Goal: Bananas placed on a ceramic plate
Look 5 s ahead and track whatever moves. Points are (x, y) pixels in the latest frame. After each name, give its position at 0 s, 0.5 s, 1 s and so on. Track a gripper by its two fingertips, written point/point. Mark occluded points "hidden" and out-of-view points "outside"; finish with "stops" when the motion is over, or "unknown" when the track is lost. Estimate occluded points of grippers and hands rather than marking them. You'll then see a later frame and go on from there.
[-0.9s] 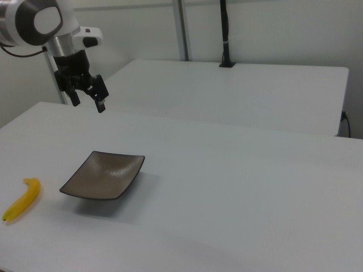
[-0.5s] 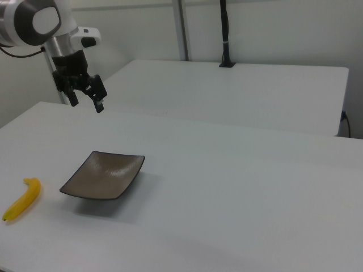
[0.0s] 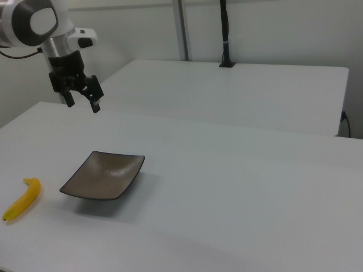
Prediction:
yellow banana: (25, 200) (25, 200) (25, 200) (25, 200) (25, 200) (25, 200) (25, 200) (25, 200) (25, 201) (24, 197) (19, 180)
gripper: (97, 112)/(74, 107) (71, 111)/(46, 108) (28, 114)/outside (13, 134)/outside (23, 156)/outside (32, 174)/(6, 174) (38, 186)/(13, 185) (42, 194)/(17, 192) (41, 198)/(20, 197) (36, 199)/(27, 199) (34, 192)/(25, 192)

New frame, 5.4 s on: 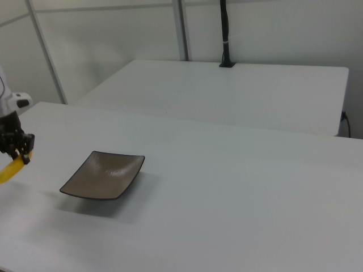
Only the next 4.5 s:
yellow banana: (15, 166) (37, 152) (59, 138) (79, 131) (89, 149) (99, 167) (103, 175) stops
gripper: (27, 164)/(18, 164) (26, 131)/(17, 131) (61, 123)/(53, 121) (94, 131)/(87, 128) (107, 158)/(101, 154) (112, 176)/(108, 171) (113, 180)/(107, 172) (110, 172)/(98, 158) (92, 124)/(78, 111) (86, 117)/(66, 108)

